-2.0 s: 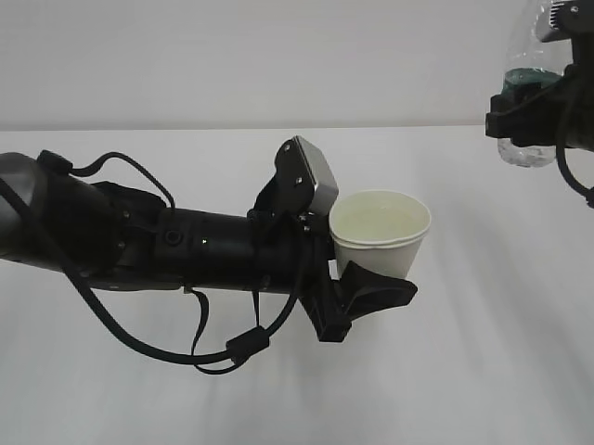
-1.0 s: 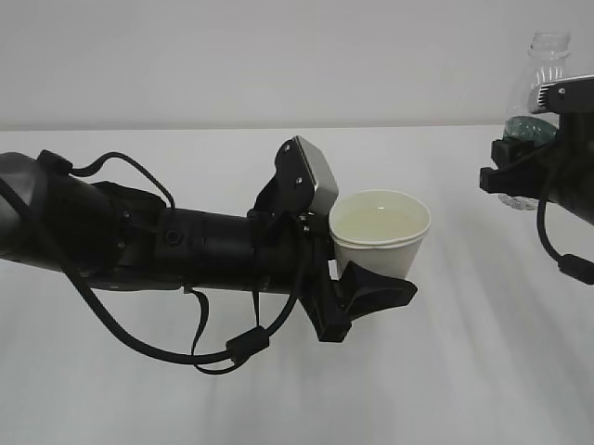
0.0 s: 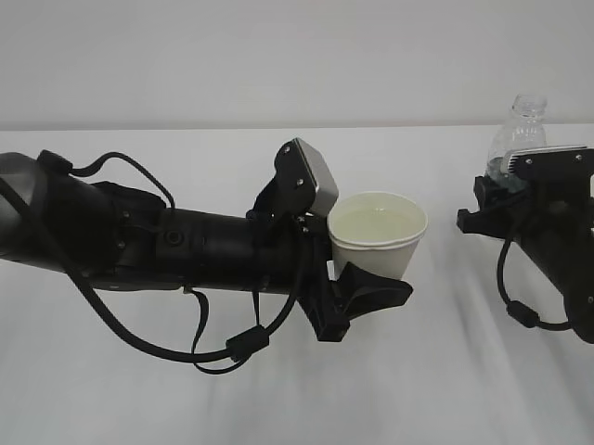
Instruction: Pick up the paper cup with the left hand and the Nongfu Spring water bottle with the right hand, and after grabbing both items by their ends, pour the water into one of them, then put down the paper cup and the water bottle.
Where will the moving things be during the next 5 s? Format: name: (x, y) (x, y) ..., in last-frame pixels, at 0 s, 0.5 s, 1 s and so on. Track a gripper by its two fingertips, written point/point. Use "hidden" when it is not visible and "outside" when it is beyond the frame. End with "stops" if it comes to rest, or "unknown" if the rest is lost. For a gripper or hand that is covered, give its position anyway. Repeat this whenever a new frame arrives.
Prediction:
white paper cup: (376, 242) (376, 242) (375, 240) (375, 239) (375, 238) (374, 237) (372, 234) (363, 221) (309, 188) (245, 159) (177, 138)
clear water bottle with green label: (510, 167) (503, 168) (496, 175) (489, 183) (485, 187) stops
left gripper: (409, 291)/(375, 253) (409, 291)/(375, 253) (409, 289)/(375, 252) (409, 287)/(374, 250) (409, 286)/(374, 249) (408, 285)/(373, 248) (408, 281)/(371, 244) (400, 265)/(362, 231) (346, 225)/(306, 200) (284, 189)/(240, 171) (218, 162)/(171, 150)
right gripper: (478, 184)/(529, 186) (470, 183)/(520, 187) (463, 189)/(513, 193) (455, 194)/(506, 199) (447, 200)/(505, 204) (446, 200)/(514, 204) (459, 191)/(529, 198) (491, 175)/(559, 179) (523, 150)/(582, 157) (543, 134)/(592, 143) (542, 137)/(592, 146)

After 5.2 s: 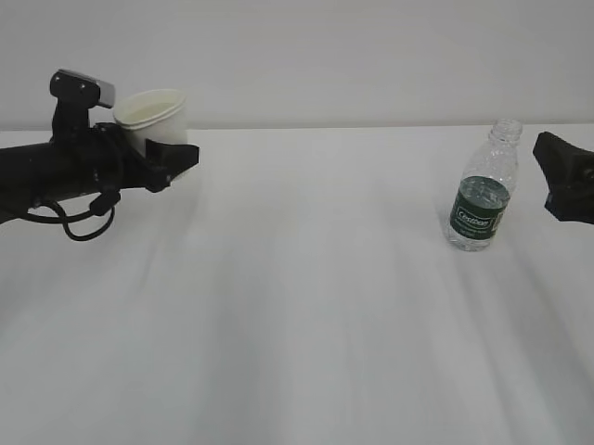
white paper cup: (155, 131) (117, 132) (110, 156) (112, 174) (112, 181) (114, 189) (115, 192) (114, 191) (114, 191) (116, 196) (113, 205)
left gripper: (197, 154)/(148, 144) (158, 153)/(109, 145) (148, 173)/(102, 167) (149, 188)/(104, 183) (148, 194)/(103, 189) (150, 200)/(104, 197) (152, 202)/(103, 199) (152, 193)/(99, 192) (150, 196)/(94, 193) (140, 197)/(85, 190) (134, 203)/(76, 197)
right gripper: (540, 139)/(592, 148) (542, 136)/(592, 146) (536, 146)/(592, 155) (533, 154)/(592, 164) (531, 157)/(592, 166) stops

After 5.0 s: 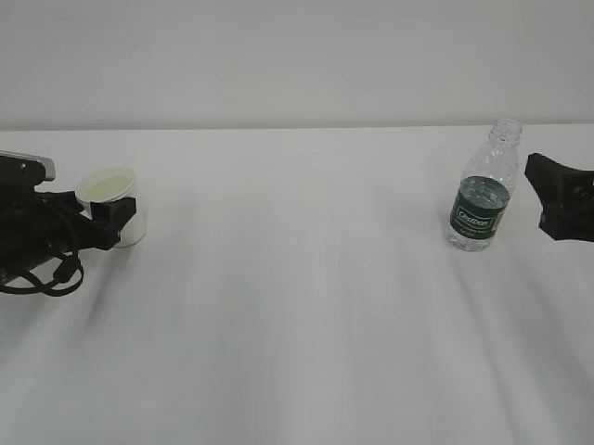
left gripper: (134, 204)/(75, 197) (135, 212)/(80, 204) (133, 227)/(85, 219) (103, 186)/(58, 181) (73, 145)/(31, 142) (38, 107)/(5, 106) (14, 86)/(0, 88) outside outside outside outside
right gripper: (531, 159)/(592, 169) (531, 158)/(592, 167) (532, 157)/(592, 166) (550, 143)/(592, 152) (567, 129)/(592, 138) (586, 119)/(592, 128) outside outside outside outside outside

